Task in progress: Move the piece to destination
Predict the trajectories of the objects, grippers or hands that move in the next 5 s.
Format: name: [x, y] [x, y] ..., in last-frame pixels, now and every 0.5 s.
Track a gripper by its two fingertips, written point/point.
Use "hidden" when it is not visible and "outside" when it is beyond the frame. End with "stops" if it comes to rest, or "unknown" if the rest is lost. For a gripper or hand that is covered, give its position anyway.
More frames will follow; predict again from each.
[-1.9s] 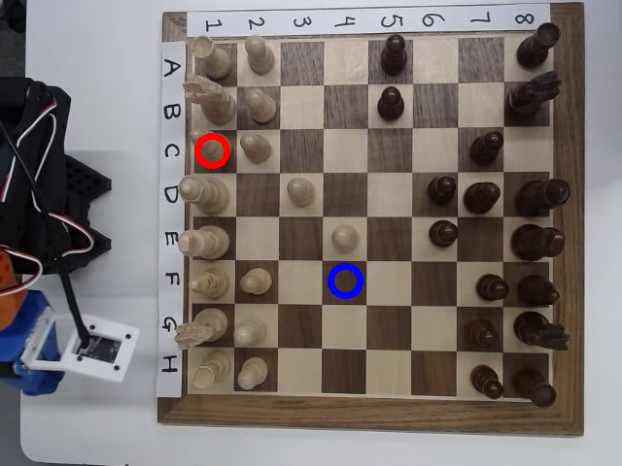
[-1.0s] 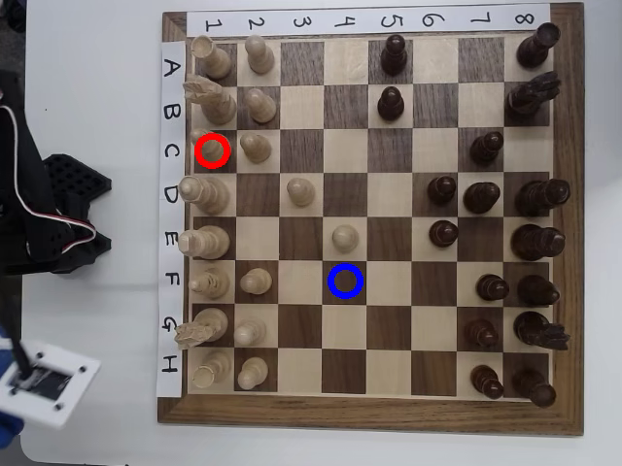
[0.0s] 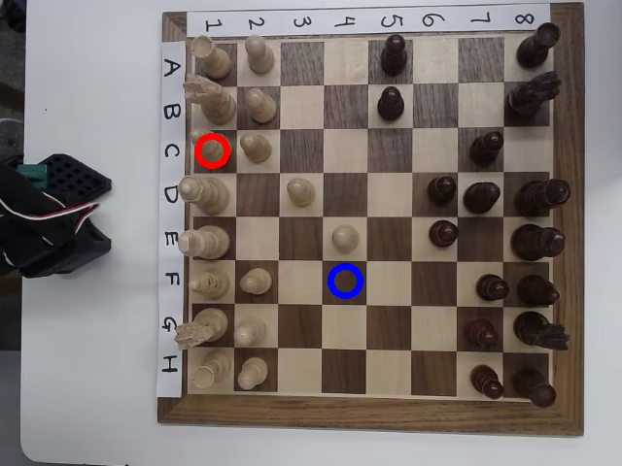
gripper: outside outside [155, 361]/[155, 361] [224, 259]/[224, 259] [237, 201]/[237, 201] [221, 176]/[221, 176] [215, 160]/[215, 160] [208, 153]/[208, 156] [207, 153]/[208, 176] [203, 143]/[207, 172] [202, 141]/[206, 170]

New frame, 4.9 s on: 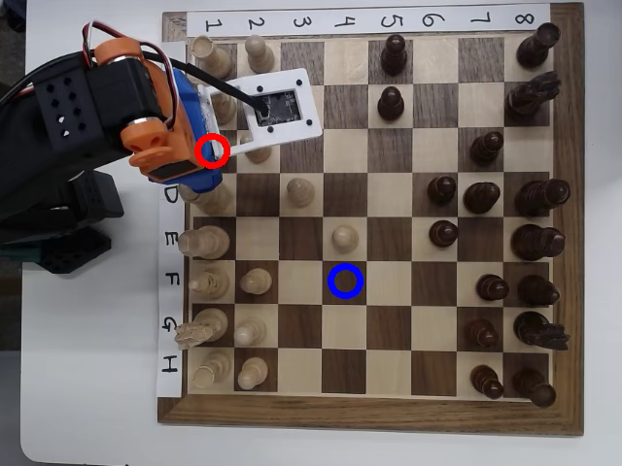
gripper: [202, 141]/[206, 170] [212, 135]/[216, 164] [220, 129]/[223, 160] [215, 120]/[221, 149] [205, 128]/[210, 154] [202, 129]/[206, 152] [199, 125]/[203, 145] [195, 127]/[200, 148] [192, 129]/[197, 149] [193, 132]/[197, 152] [196, 131]/[199, 144]

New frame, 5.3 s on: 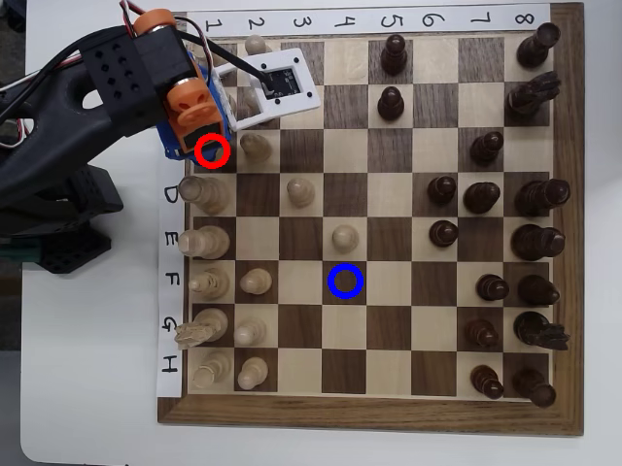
light wooden bishop: hidden hidden hidden hidden [212, 146] [208, 145] [205, 147] [205, 151] [205, 156] [204, 171] [219, 204]
gripper: [196, 131]/[199, 142] [195, 135]/[197, 146] [190, 141]/[192, 150] [193, 138]/[195, 147] [195, 136]/[196, 145] [193, 134]/[195, 144] [194, 134]/[196, 144] [196, 141]/[197, 151] [202, 152]/[202, 162] [225, 161]/[225, 172] [258, 192]/[256, 204]

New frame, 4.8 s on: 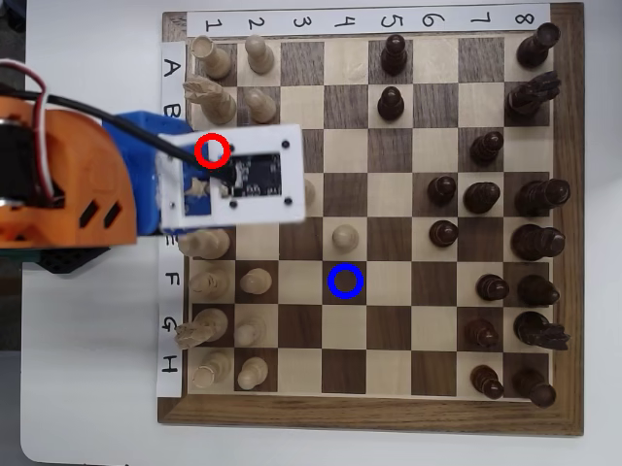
light wooden bishop: [199, 185] [248, 231] [325, 288] [348, 312] [334, 307] [337, 301] [333, 290] [333, 280] [333, 278] [338, 282] [340, 285]
gripper: [241, 177]/[240, 189] [294, 219]/[292, 231] [353, 273]/[350, 285] [365, 307]/[362, 317] [339, 296]/[336, 306] [334, 293]/[331, 303] [323, 279]/[320, 289] [320, 263]/[317, 272] [317, 262]/[314, 271] [322, 270]/[319, 279] [321, 274]/[318, 283]

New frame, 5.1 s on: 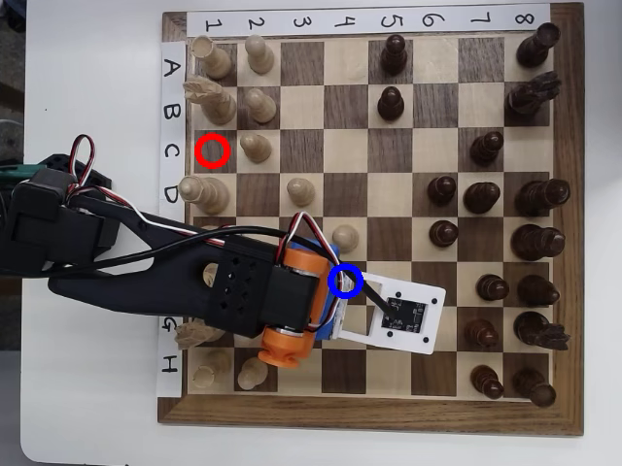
gripper: [321, 274]/[318, 283] [322, 274]/[319, 283] [332, 276]/[328, 286] [348, 278]/[341, 299] [342, 276]/[329, 314] [338, 274]/[323, 320] [336, 264]/[323, 310] [329, 264]/[317, 313] [317, 243]/[313, 292] [295, 243]/[301, 290] [171, 392]/[168, 411]

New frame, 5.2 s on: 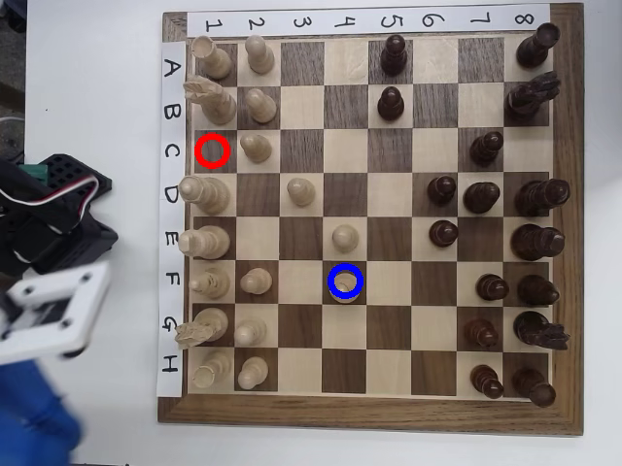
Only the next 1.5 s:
gripper: [92, 443]/[88, 451] outside [36, 410]/[36, 411] [63, 376]/[62, 376]

